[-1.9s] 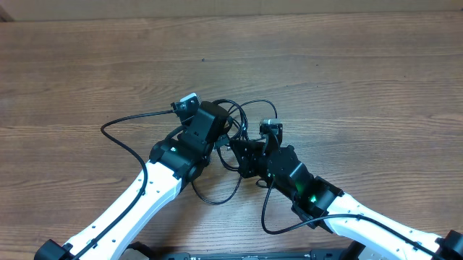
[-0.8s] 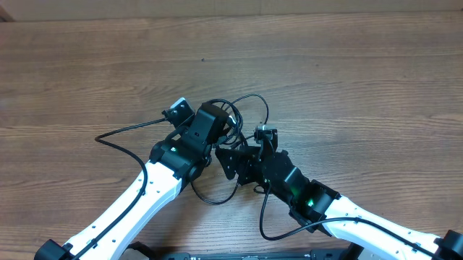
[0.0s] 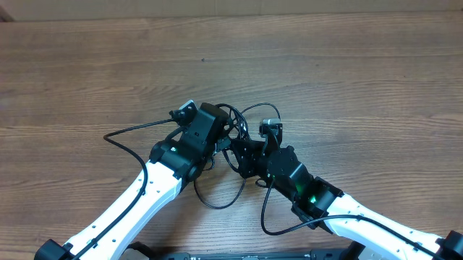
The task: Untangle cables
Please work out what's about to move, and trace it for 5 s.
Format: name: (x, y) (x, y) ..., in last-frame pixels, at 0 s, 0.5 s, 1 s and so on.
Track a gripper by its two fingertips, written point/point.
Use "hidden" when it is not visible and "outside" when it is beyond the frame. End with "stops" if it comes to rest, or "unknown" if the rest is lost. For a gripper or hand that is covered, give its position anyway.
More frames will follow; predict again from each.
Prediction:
robot's left gripper: (216, 134)/(216, 134) (215, 131)/(215, 131) (213, 130)/(214, 130) (212, 130)/(213, 130) (212, 130)/(212, 130) (211, 129)/(211, 129) (210, 133)/(210, 133) (211, 134)/(211, 134) (208, 137)/(208, 137) (210, 142)/(210, 142) (211, 135)/(211, 135)
robot's right gripper: (234, 141)/(235, 141) (234, 142)/(234, 142) (233, 142)/(236, 142) (234, 142)/(234, 142) (233, 143)/(234, 143) (231, 158)/(232, 157) (230, 143)/(239, 142) (232, 147)/(233, 147) (226, 163)/(239, 160) (232, 150)/(237, 148) (229, 157)/(230, 157)

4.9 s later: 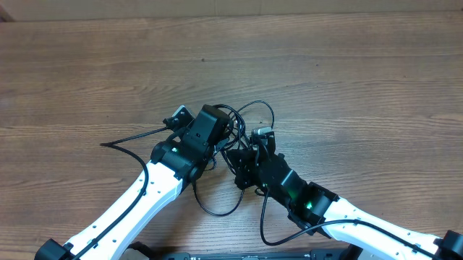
black cable with white-tipped plug: (234, 138) (232, 136) (234, 139) (234, 136) (230, 137) (234, 139) (233, 138) (231, 137) (234, 138) (241, 139) (247, 141)
long black cable with silver plug: (221, 160) (219, 159) (221, 161) (220, 159) (218, 160) (220, 162) (219, 160) (219, 159) (221, 158) (226, 157) (231, 157)
thin black USB cable: (251, 130) (249, 129) (250, 131) (251, 130) (246, 129) (250, 131) (250, 130) (248, 129) (252, 130) (261, 132) (269, 134)
robot's left gripper: (212, 136)/(212, 135) (209, 134)/(209, 134) (211, 138)/(211, 138) (211, 132)/(212, 132) (206, 136)/(206, 136) (210, 137)/(211, 137) (213, 129)/(213, 129) (207, 133)/(207, 133) (211, 134)/(211, 134) (223, 132)/(223, 132) (224, 133)/(224, 133)
robot's right gripper: (231, 153)/(231, 153) (228, 160)/(243, 156) (233, 148)/(234, 148) (230, 163)/(230, 162) (225, 154)/(241, 149) (234, 149)/(234, 148) (232, 167)/(233, 167) (228, 149)/(240, 146) (246, 135)/(258, 135) (270, 133)/(283, 136) (292, 143)/(306, 147)

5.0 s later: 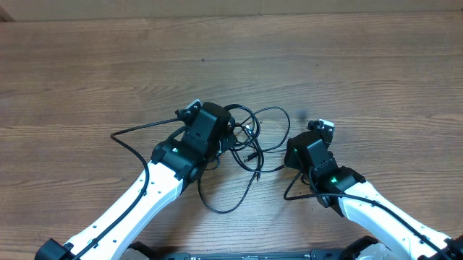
black cable with white-tipped plug: (247, 141) (246, 141) (254, 141) (259, 139) (257, 137) (258, 135) (261, 125) (276, 87) (302, 78) (356, 66) (394, 70)
long black cable with silver plug: (231, 157) (230, 157) (235, 159) stops
thin black USB cable: (269, 134) (272, 134) (275, 137) (276, 140) (276, 140) (275, 141) (274, 141) (278, 135) (277, 147) stops
robot's left gripper: (224, 133)/(224, 133) (221, 132)/(221, 132) (228, 131)/(238, 132) (203, 131)/(239, 133) (172, 140)/(207, 127) (165, 138)/(200, 124) stops
robot's right gripper: (292, 143)/(306, 147) (295, 141)/(308, 146) (294, 123)/(312, 128) (293, 131)/(314, 136) (269, 150)/(295, 143) (265, 155)/(265, 155) (273, 89)/(273, 89) (313, 48)/(313, 48) (343, 27)/(343, 27) outside outside

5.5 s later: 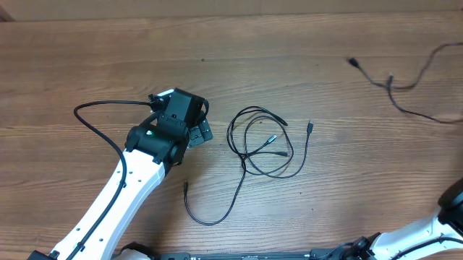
black cable with white-tipped plug: (414, 85) (428, 100) stops
long black cable with silver plug: (238, 159) (238, 159) (238, 159) (238, 159) (238, 159) (238, 159) (263, 108) (292, 68) (290, 50) (300, 55) (334, 48)
robot's right gripper: outside outside outside (335, 86)/(355, 87) (265, 127)/(280, 108) (267, 123)/(267, 123) (273, 44)/(273, 44) outside outside outside outside

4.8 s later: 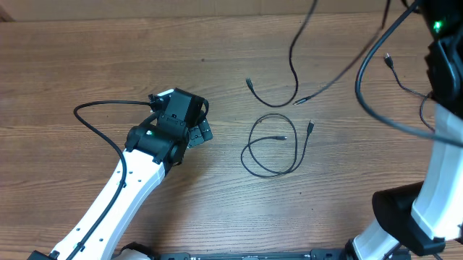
long black cable with silver plug: (310, 61) (376, 22) (382, 39) (398, 60) (410, 77) stops
robot's right gripper: outside outside outside outside outside (368, 58)/(391, 62) (292, 88)/(316, 81) (253, 118)/(284, 113) (237, 113)/(268, 120) (244, 120)/(264, 127) (250, 125)/(250, 125)

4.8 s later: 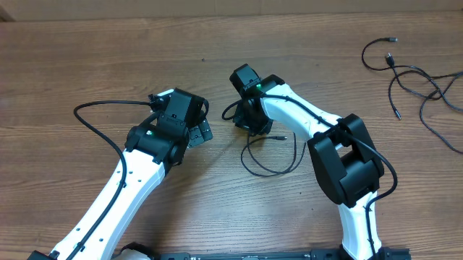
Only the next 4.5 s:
thin black USB cable: (276, 146) (276, 116) (287, 18) (343, 52) (380, 55) (424, 90) (427, 103) (431, 117) stops
robot's right gripper: (245, 125)/(252, 128) (261, 93)/(261, 93) outside outside outside outside outside outside (357, 30)/(393, 39) (311, 36)/(347, 37)

